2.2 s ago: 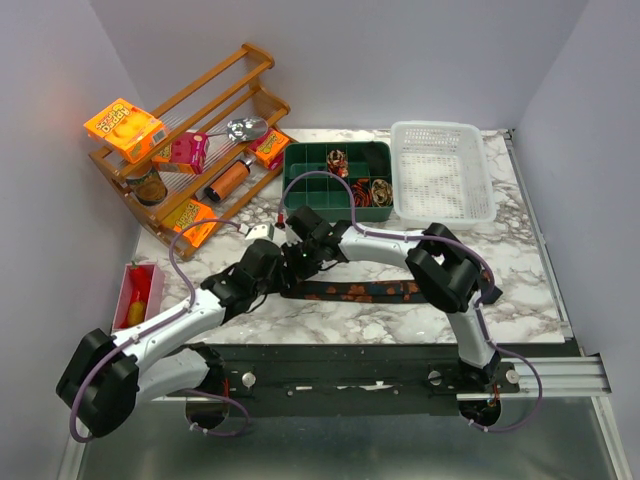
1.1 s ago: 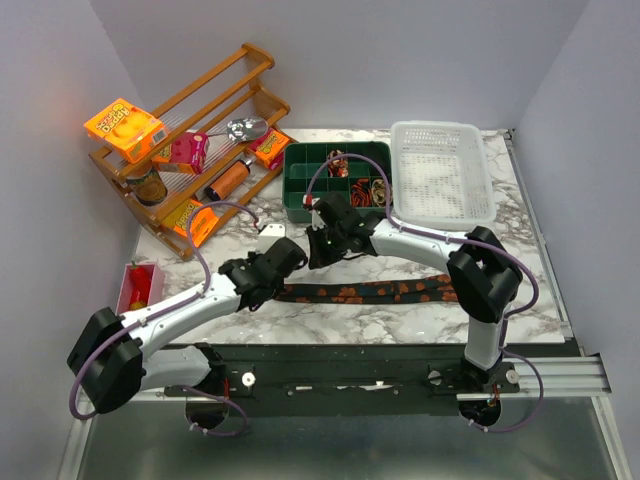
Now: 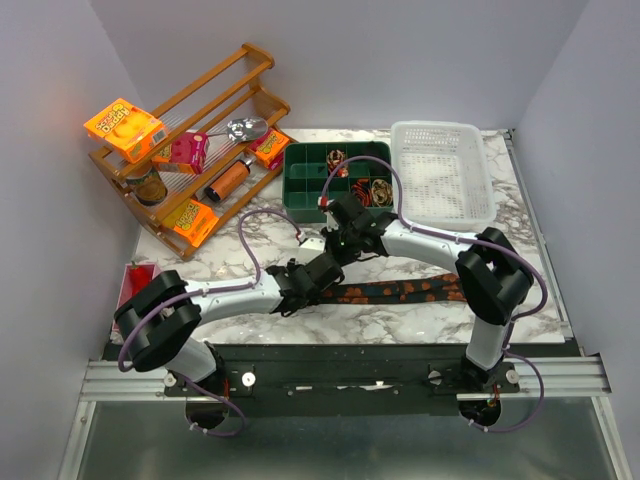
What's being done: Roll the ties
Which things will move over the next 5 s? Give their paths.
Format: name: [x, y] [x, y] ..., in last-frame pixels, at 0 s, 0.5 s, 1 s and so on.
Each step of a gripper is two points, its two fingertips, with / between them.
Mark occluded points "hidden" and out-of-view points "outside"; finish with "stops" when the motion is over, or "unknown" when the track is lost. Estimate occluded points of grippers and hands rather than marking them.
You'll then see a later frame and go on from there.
dark tie with orange flowers: [386, 292] [390, 292] [391, 292] [391, 292] [391, 292] [388, 291] [385, 290] [384, 290] [381, 290] [373, 290] [368, 290]
robot's left gripper: [301, 291]/[312, 293] [308, 289]/[325, 291] [285, 281]/[307, 279] [279, 293]/[298, 287] [297, 292]/[303, 289] [299, 284]/[299, 284] [291, 279]/[291, 279] [294, 279]/[294, 279] [297, 277]/[297, 277] [286, 278]/[286, 278] [267, 280]/[267, 280]
robot's right gripper: [326, 267]/[326, 267] [326, 269]/[326, 269] [317, 275]/[317, 275] [316, 290]/[316, 290] [315, 290]/[315, 290] [313, 286]/[313, 286] [307, 281]/[307, 281] [303, 285]/[303, 285] [303, 287]/[303, 287] [304, 286]/[304, 286] [322, 264]/[322, 264]

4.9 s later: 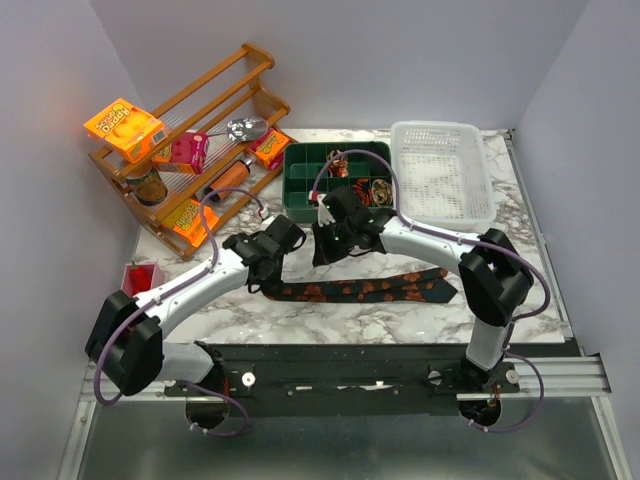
robot's left gripper: [267, 280]/[267, 280] [277, 288]/[277, 288] [286, 291]/[296, 294] [294, 293]/[306, 296] [294, 291]/[313, 294] [275, 274]/[295, 270] [266, 281]/[286, 273] [273, 289]/[290, 281] [274, 286]/[290, 279] [275, 284]/[291, 277] [283, 282]/[288, 280]
robot's right gripper: [314, 264]/[314, 264] [327, 268]/[327, 268] [331, 270]/[331, 270] [331, 268]/[331, 268] [327, 267]/[327, 267] [315, 281]/[315, 281] [302, 290]/[302, 290] [301, 287]/[301, 287] [295, 276]/[295, 276] [297, 281]/[297, 281] [299, 280]/[299, 280]

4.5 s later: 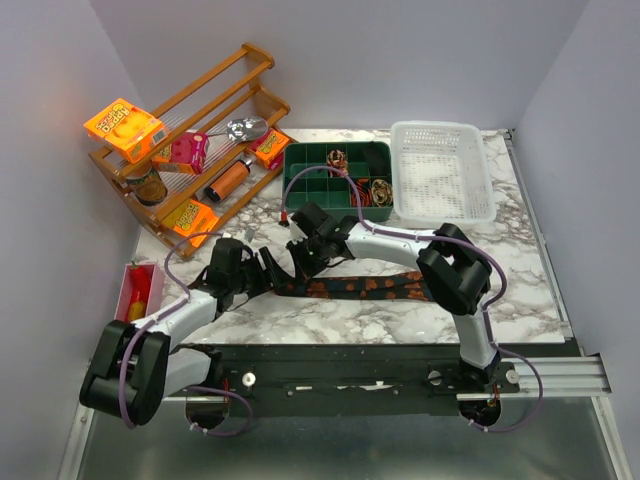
dark tie with orange flowers: [370, 288] [369, 288] [368, 287] [367, 287] [367, 287] [367, 288] [365, 288] [358, 288] [347, 288] stops
robot's left gripper: [275, 284]/[291, 277] [283, 282]/[289, 279] [283, 280]/[285, 279] [275, 272]/[277, 271] [274, 269]/[277, 269] [281, 270]/[284, 270] [283, 272]/[287, 272] [275, 273]/[279, 273] [263, 278]/[266, 279] [280, 281]/[284, 282] [286, 284]/[299, 287]
robot's right gripper: [297, 281]/[297, 281] [299, 280]/[299, 280] [301, 278]/[301, 278] [300, 278]/[300, 278] [294, 281]/[294, 281] [291, 286]/[291, 286] [290, 287]/[290, 287] [293, 283]/[293, 283] [322, 260]/[322, 260] [327, 266]/[327, 266] [328, 266]/[328, 266]

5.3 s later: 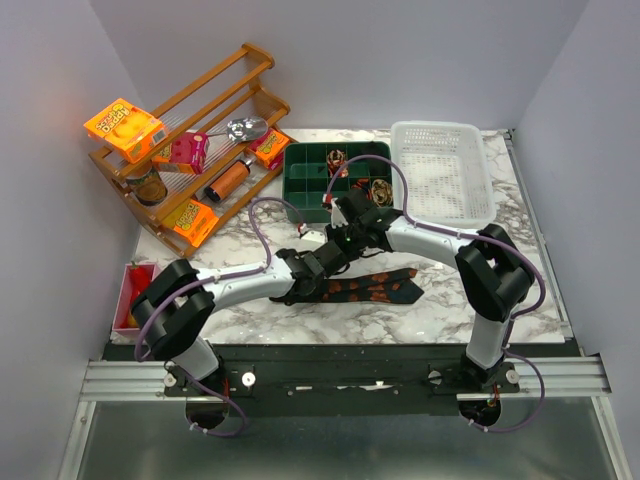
robot's left gripper: [291, 287]/[304, 290] [289, 280]/[311, 283] [254, 283]/[278, 275] [266, 291]/[284, 283] [278, 285]/[288, 281] [281, 279]/[286, 277] [273, 277]/[287, 272] [261, 281]/[283, 272] [266, 273]/[287, 266] [272, 275]/[291, 268] [280, 279]/[295, 273]
robot's right gripper: [328, 266]/[328, 266] [322, 270]/[322, 270] [295, 282]/[295, 282] [297, 289]/[297, 289] [303, 282]/[303, 282] [303, 285]/[303, 285] [304, 283]/[304, 283] [312, 287]/[312, 287] [323, 291]/[323, 291] [305, 281]/[305, 281] [305, 279]/[305, 279]

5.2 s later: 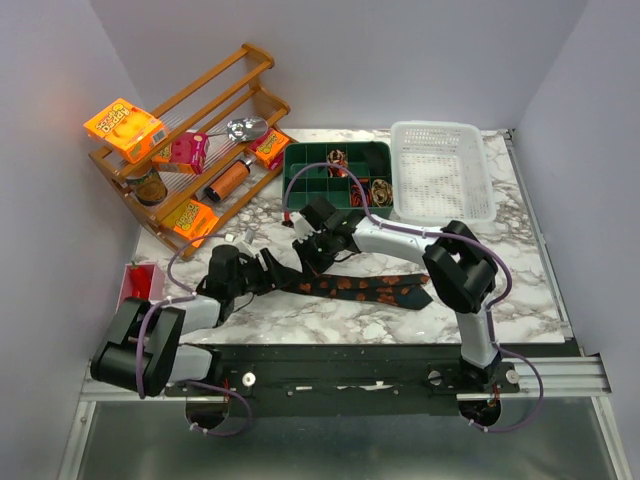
dark tie with orange flowers: [357, 288] [355, 289] [351, 288] [349, 287] [346, 287] [336, 287] [322, 286] [328, 288] stops
robot's left gripper: [284, 279]/[297, 274] [289, 276]/[293, 274] [283, 275]/[288, 273] [285, 271]/[291, 270] [286, 271]/[293, 270] [270, 270]/[277, 268] [260, 278]/[267, 278] [275, 281]/[285, 282] [282, 287]/[302, 290] [284, 281]/[313, 283] [252, 283]/[279, 274]
robot's right gripper: [305, 279]/[305, 279] [305, 278]/[305, 278] [305, 277]/[305, 277] [303, 281]/[303, 281] [298, 282]/[298, 282] [298, 274]/[298, 274] [316, 264]/[316, 264] [317, 265]/[317, 265] [318, 265]/[318, 265] [317, 266]/[317, 266] [297, 273]/[297, 273]

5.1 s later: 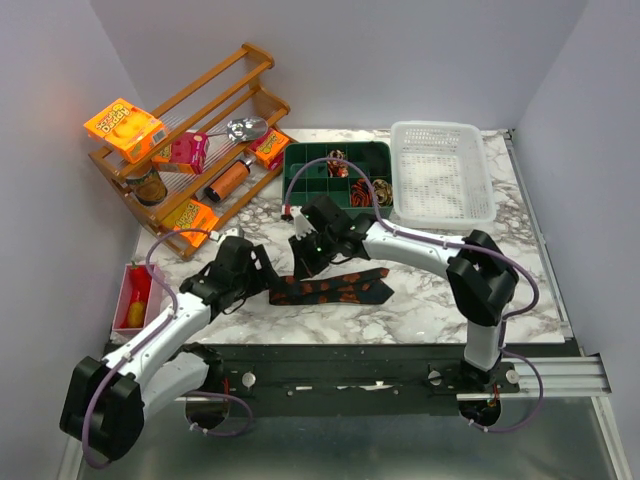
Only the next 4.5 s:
dark tie with orange flowers: [333, 289] [329, 289] [329, 289] [330, 290] [327, 290] [325, 290] [324, 288] [322, 285] [309, 282] [300, 282]
robot's left gripper: [252, 287]/[278, 277] [265, 293]/[287, 283] [275, 290]/[289, 284] [274, 289]/[289, 283] [273, 290]/[291, 283] [274, 289]/[288, 284] [274, 282]/[287, 277] [272, 283]/[288, 280] [259, 281]/[277, 279] [252, 283]/[271, 283]
robot's right gripper: [296, 277]/[296, 277] [301, 288]/[301, 288] [302, 290]/[302, 290] [299, 282]/[299, 282] [298, 289]/[298, 289] [298, 290]/[298, 290] [297, 289]/[297, 289] [291, 291]/[291, 291] [293, 277]/[293, 277] [320, 270]/[320, 270]

